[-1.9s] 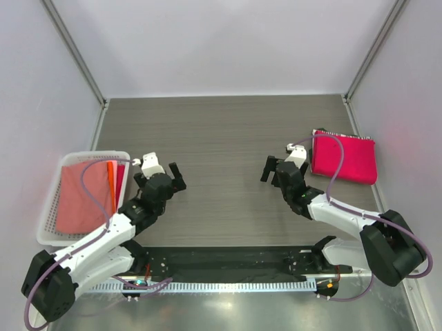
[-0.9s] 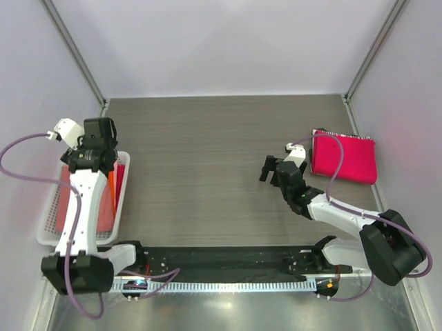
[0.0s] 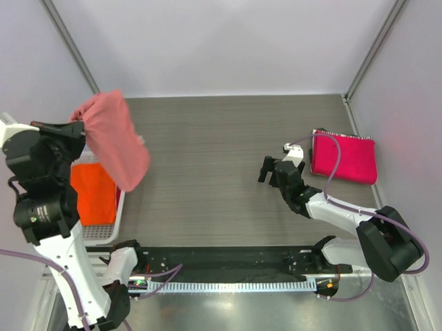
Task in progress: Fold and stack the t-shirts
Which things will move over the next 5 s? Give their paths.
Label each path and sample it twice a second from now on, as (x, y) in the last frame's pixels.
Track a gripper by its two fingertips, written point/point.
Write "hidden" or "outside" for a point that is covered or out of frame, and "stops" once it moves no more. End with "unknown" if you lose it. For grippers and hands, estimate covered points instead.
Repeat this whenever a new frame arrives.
salmon pink t-shirt: (113, 138) (97, 172) (151, 152) (223, 126) (222, 119) (226, 149) (229, 158) (224, 168) (224, 168) (227, 171) (234, 150)
robot's left gripper: (81, 121)/(81, 121) (75, 146)/(75, 145) (128, 119)/(128, 119) (237, 99)/(238, 99) (157, 96)/(157, 96) (244, 80)/(244, 80) (197, 137)/(218, 123) (190, 154)/(213, 147) (190, 162)/(213, 158) (190, 169)/(213, 167) (195, 179)/(218, 179)
robot's right gripper: (262, 170)/(284, 173) (261, 169)/(283, 173) (261, 169)/(283, 172) (264, 167)/(286, 170) (272, 165)/(293, 170) (273, 165)/(294, 170) (274, 166)/(295, 171) (261, 166)/(272, 167) (250, 153)/(262, 155) (250, 159)/(251, 159) (244, 75)/(244, 75)

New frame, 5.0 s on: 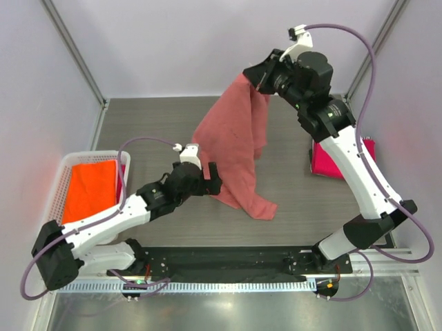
salmon pink t-shirt: (235, 146) (246, 147) (252, 146) (261, 146) (242, 153) (251, 190) (251, 191) (251, 191) (251, 191) (253, 187) (253, 187)
robot's left gripper: (197, 179)/(221, 180) (232, 195)/(254, 203) (247, 201)/(248, 201) (189, 157)/(189, 157) (154, 163)/(154, 163) (154, 168)/(179, 164) (163, 184)/(184, 175) (168, 190)/(186, 178) (169, 187)/(187, 175) (173, 195)/(190, 185) (179, 203)/(190, 200)
robot's right gripper: (246, 72)/(247, 72) (258, 79)/(259, 79) (277, 76)/(278, 76) (319, 90)/(319, 91) (334, 97)/(334, 97) (282, 135)/(297, 143) (295, 192)/(306, 199) (289, 214)/(299, 220) (290, 218)/(290, 218) (309, 131)/(309, 131) (310, 139)/(310, 139)

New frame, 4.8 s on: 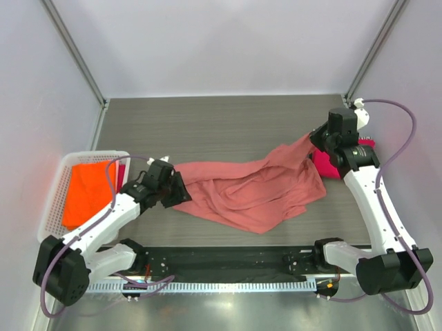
salmon pink t-shirt: (253, 187) (253, 188) (253, 188) (252, 187) (250, 187) (250, 187) (248, 186) (246, 186) (243, 185) (241, 178) (266, 166)
robot's left gripper: (182, 201)/(191, 198) (174, 195)/(185, 190) (173, 188)/(181, 183) (176, 183)/(176, 183) (170, 178)/(173, 175) (169, 186)/(174, 183) (167, 183)/(168, 182) (164, 169)/(165, 168) (165, 176)/(165, 176) (162, 125)/(162, 125) (130, 91)/(130, 91)
robot's right gripper: (313, 134)/(314, 135) (306, 139)/(307, 139) (303, 139)/(303, 139) (304, 139)/(304, 139) (307, 139)/(307, 139) (308, 139)/(308, 140) (310, 139)/(310, 139) (313, 139)/(313, 139) (313, 139)/(314, 140) (298, 108)/(298, 108) (335, 66)/(336, 66)

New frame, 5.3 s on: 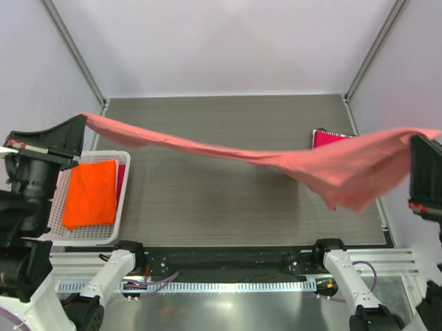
salmon pink t-shirt: (283, 159) (245, 177) (214, 120) (228, 75) (231, 137) (228, 153) (228, 155) (228, 156) (228, 153) stops
robot's left gripper: (86, 111)/(86, 110) (137, 103)/(137, 103) (110, 45)/(110, 45) (129, 89)/(129, 89) (138, 142)/(138, 142) (138, 176)/(138, 176) (141, 192)/(141, 191) (138, 185)/(139, 185) (142, 172)/(142, 172) (145, 172)/(145, 172) (142, 170)/(151, 156)
robot's right gripper: (417, 122)/(418, 122) (340, 52)/(341, 52) (316, 18)/(317, 19) (317, 62)/(317, 62) (308, 136)/(309, 136) (311, 175)/(311, 175) (307, 176)/(307, 176) (302, 153)/(303, 153) (298, 144)/(298, 144) (301, 140)/(302, 140) (288, 133)/(302, 141)

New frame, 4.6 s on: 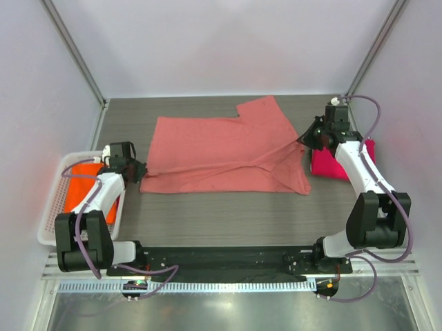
salmon pink t-shirt: (228, 152) (228, 152) (228, 152) (228, 152) (228, 152) (228, 152) (228, 152) (228, 152) (227, 143) (227, 134) (228, 153)
robot's left gripper: (145, 171)/(145, 171) (140, 171)/(150, 155) (143, 193)/(151, 179) (148, 195)/(156, 182) (149, 191)/(157, 179) (148, 192)/(156, 180) (149, 193)/(154, 185) (152, 194)/(156, 187) (152, 192)/(152, 192) (140, 149)/(140, 149) (147, 202)/(147, 202)
robot's right gripper: (300, 140)/(300, 141) (288, 143)/(301, 151) (294, 190)/(302, 197) (301, 188)/(307, 194) (305, 176)/(315, 187) (296, 186)/(302, 193) (300, 187)/(300, 187) (300, 187)/(300, 187) (301, 185)/(301, 186) (306, 128)/(306, 128) (306, 198)/(306, 198)

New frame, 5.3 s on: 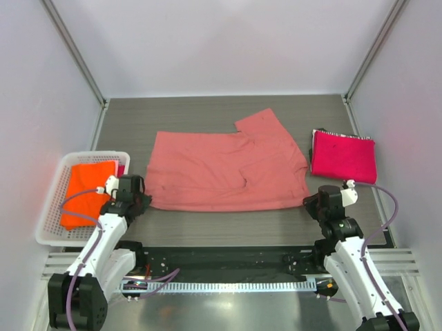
robot's left gripper: (146, 204)/(148, 200) (134, 187)/(149, 169) (149, 148)/(166, 135) (153, 141)/(168, 130) (151, 144)/(166, 134) (151, 141)/(164, 132) (156, 136)/(164, 131) (160, 134)/(160, 134) (158, 138)/(158, 138) (156, 137)/(156, 137) (153, 141)/(153, 141)
robot's right gripper: (305, 199)/(308, 204) (304, 158)/(315, 166) (284, 118)/(295, 123) (268, 109)/(280, 114) (265, 110)/(272, 112) (269, 111)/(269, 111) (270, 110)/(270, 110) (277, 109)/(277, 109) (275, 109)/(275, 109) (281, 113)/(281, 113) (289, 126)/(290, 126)

